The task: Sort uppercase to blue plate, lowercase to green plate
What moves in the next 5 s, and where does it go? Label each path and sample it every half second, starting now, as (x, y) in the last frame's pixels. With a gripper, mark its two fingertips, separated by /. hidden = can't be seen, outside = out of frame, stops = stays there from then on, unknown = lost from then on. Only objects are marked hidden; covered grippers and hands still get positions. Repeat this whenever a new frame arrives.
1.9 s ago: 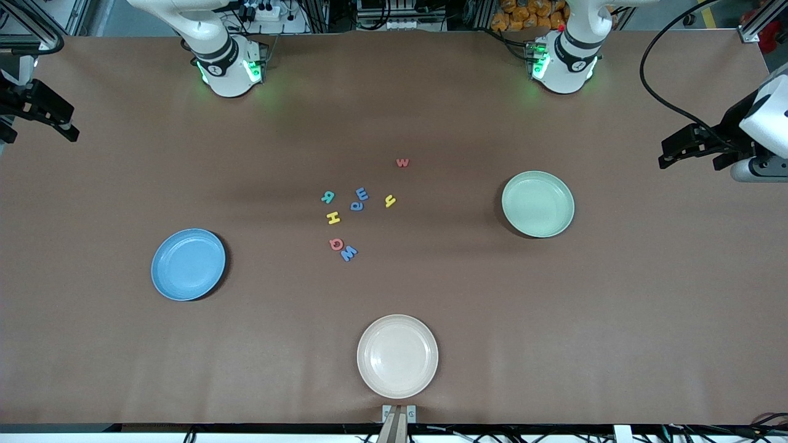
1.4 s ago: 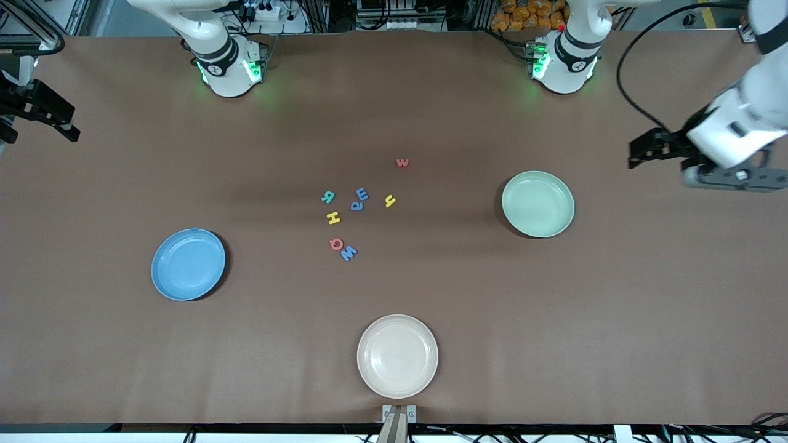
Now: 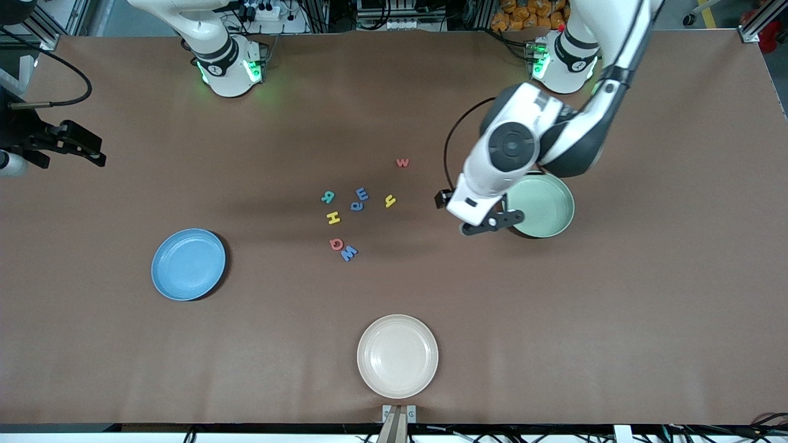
robot's left gripper: (448, 206)/(484, 197) (419, 205)/(451, 193) (402, 212)/(433, 201) (381, 210)/(411, 200) (374, 211)/(403, 200) (375, 213)/(403, 202) (378, 210)/(405, 199) (379, 206)/(404, 195) (382, 203)/(397, 196) stops
robot's right gripper: (52, 164)/(103, 162) (51, 172)/(101, 172) (57, 187)/(105, 187) (58, 204)/(105, 205) stops

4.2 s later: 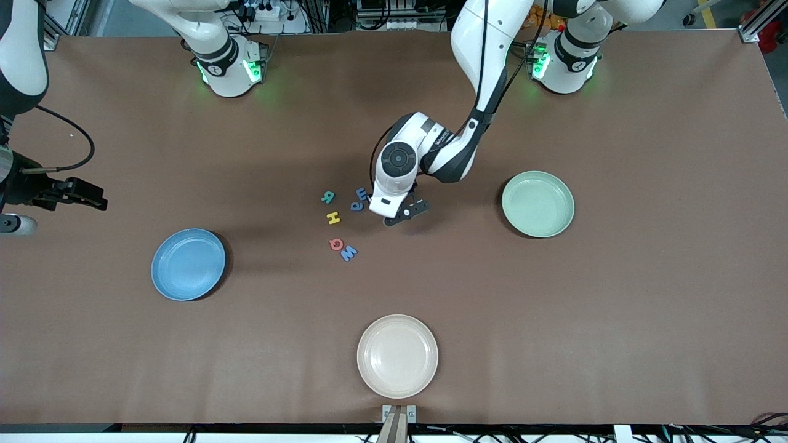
robot's left gripper: (383, 203)/(397, 196) (386, 201)/(395, 197) (387, 201)/(395, 197) (400, 199)/(408, 196) (420, 194)/(429, 191) (477, 201)/(487, 199) (529, 200)/(538, 198) (537, 191)/(547, 191) (546, 189)/(556, 189) (542, 196)/(567, 196) (528, 206)/(554, 204)
robot's right gripper: (59, 206)/(105, 206) (59, 206)/(105, 206) (59, 206)/(105, 206) (59, 206)/(105, 206) (82, 212)/(128, 210) (161, 236)/(205, 229) (243, 238)/(281, 224) (292, 242)/(324, 226) (311, 252)/(338, 235) (322, 254)/(348, 236) (324, 253)/(350, 236)

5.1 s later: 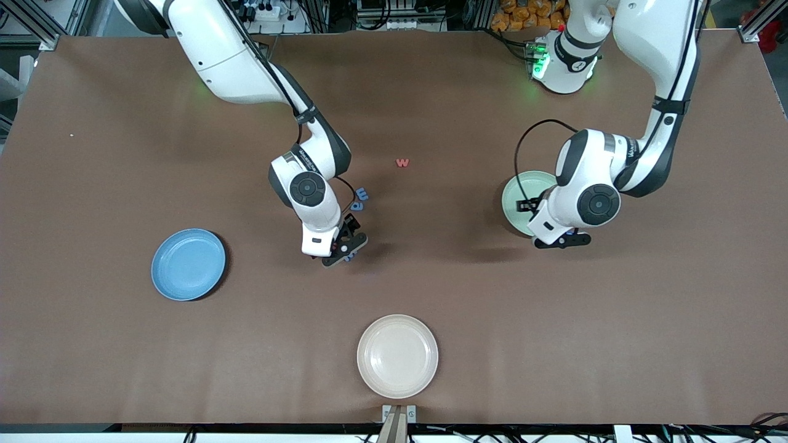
robot's left gripper: (523, 206)/(549, 203) (483, 210)/(508, 202) (452, 215)/(476, 205) (432, 215)/(455, 204) (416, 204)/(438, 192) (410, 199)/(430, 184) (393, 169)/(414, 157) (392, 152)/(414, 145) (393, 153)/(416, 150) (390, 159)/(413, 157) (391, 161)/(413, 159)
robot's right gripper: (324, 253)/(350, 235) (331, 252)/(347, 241) (329, 253)/(340, 246) (280, 268)/(292, 263) (187, 274)/(201, 272) (166, 272)/(190, 269) (159, 273)/(194, 270) (156, 274)/(191, 271) (150, 277)/(185, 274) stops

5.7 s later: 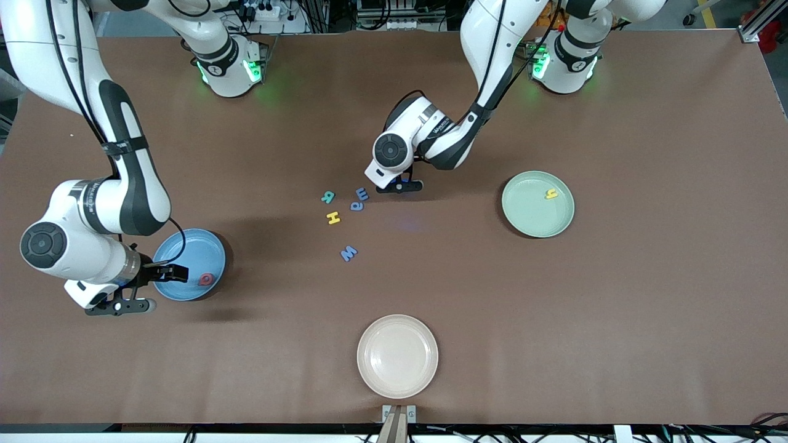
robot's left gripper: (394, 160)/(408, 159) (395, 160)/(407, 159) (399, 159)/(412, 159) (417, 162)/(429, 162) (452, 169)/(465, 171) (498, 174)/(511, 178) (513, 175)/(526, 179) (517, 179)/(535, 186) (511, 180)/(541, 191) (502, 188)/(533, 196) (488, 196)/(521, 199)
robot's right gripper: (148, 281)/(184, 278) (146, 278)/(183, 275) (142, 277)/(179, 274) (142, 278)/(180, 275) (153, 280)/(190, 276) (230, 281)/(266, 272) (296, 287)/(329, 271) (321, 282)/(350, 264) (342, 264)/(367, 245) stops

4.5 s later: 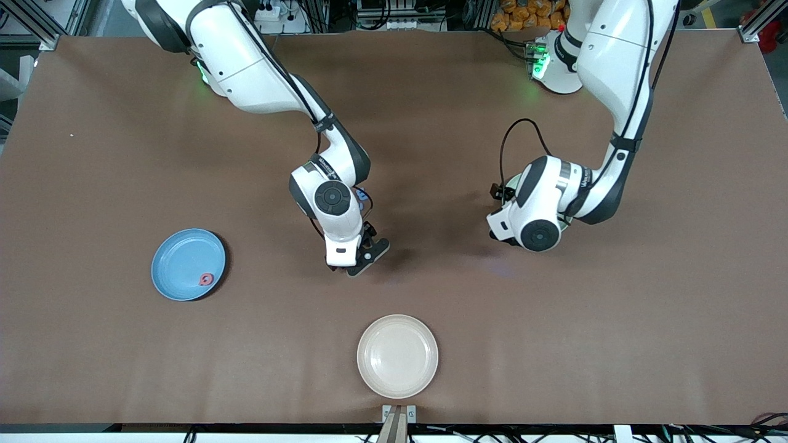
robot's left gripper: (502, 188)/(533, 196) (489, 196)/(521, 199) (479, 200)/(511, 197) (477, 200)/(509, 197) (468, 205)/(499, 200) (426, 201)/(458, 195) (393, 202)/(423, 194) (363, 189)/(394, 181) (355, 193)/(386, 189) (351, 196)/(382, 196) (349, 197)/(378, 197)
robot's right gripper: (342, 265)/(366, 244) (338, 265)/(362, 244) (338, 263)/(359, 245) (345, 260)/(355, 251) (309, 274)/(321, 266) (231, 297)/(245, 292) (175, 281)/(191, 278) (151, 269)/(177, 267) (144, 276)/(180, 272) (127, 287)/(166, 283) (105, 292)/(147, 287)

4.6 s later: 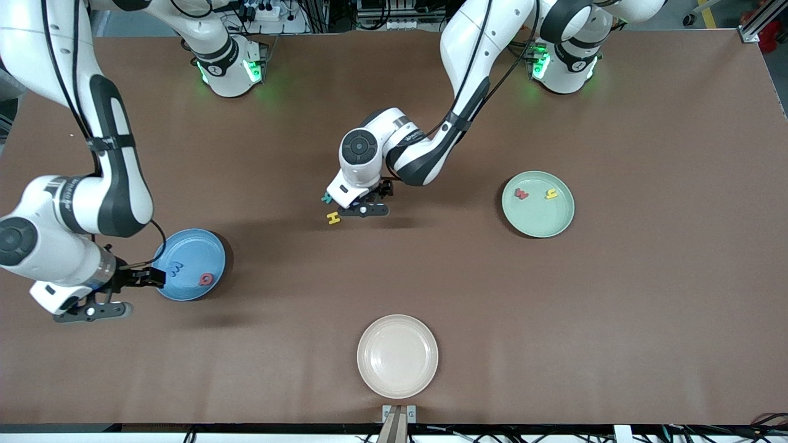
robot's left gripper: (350, 197)/(380, 196) (349, 197)/(378, 197) (352, 198)/(375, 198) (357, 199)/(370, 199) (358, 198)/(368, 198) (358, 198)/(367, 198) (364, 194)/(373, 194) (373, 188)/(382, 188) (404, 188)/(413, 189) (456, 188)/(465, 190) (504, 181)/(513, 184)
robot's right gripper: (122, 289)/(161, 284) (110, 288)/(152, 283) (97, 264)/(138, 261) (86, 237)/(127, 234) (86, 237)/(126, 235) (96, 239)/(137, 237) (99, 239)/(139, 238) (126, 238)/(166, 238) (167, 236)/(204, 240) (225, 225)/(258, 235) (271, 212)/(303, 219)

